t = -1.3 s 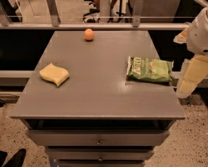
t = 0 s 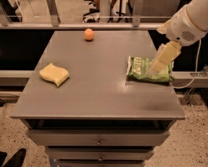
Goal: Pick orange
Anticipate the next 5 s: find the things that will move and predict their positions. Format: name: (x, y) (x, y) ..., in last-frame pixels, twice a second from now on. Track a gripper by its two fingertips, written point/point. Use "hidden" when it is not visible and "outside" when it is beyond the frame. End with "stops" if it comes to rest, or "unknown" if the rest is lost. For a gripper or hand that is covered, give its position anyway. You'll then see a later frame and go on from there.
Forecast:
robot gripper: (152, 72)/(158, 30) (132, 56)/(144, 22) (126, 50)/(139, 20) (116, 45)/(132, 19) (105, 38)/(121, 19) (94, 37)/(111, 20) (86, 37)/(103, 21) (81, 38)/(97, 23) (81, 38)/(95, 25) (82, 37)/(94, 27) (85, 35)/(94, 26)

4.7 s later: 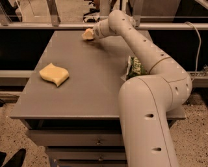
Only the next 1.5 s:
orange: (89, 35) (92, 31) (95, 27) (97, 24)
robot gripper: (83, 37)/(94, 27) (86, 34)/(95, 25) (89, 30)/(95, 23) (91, 28)/(96, 22)

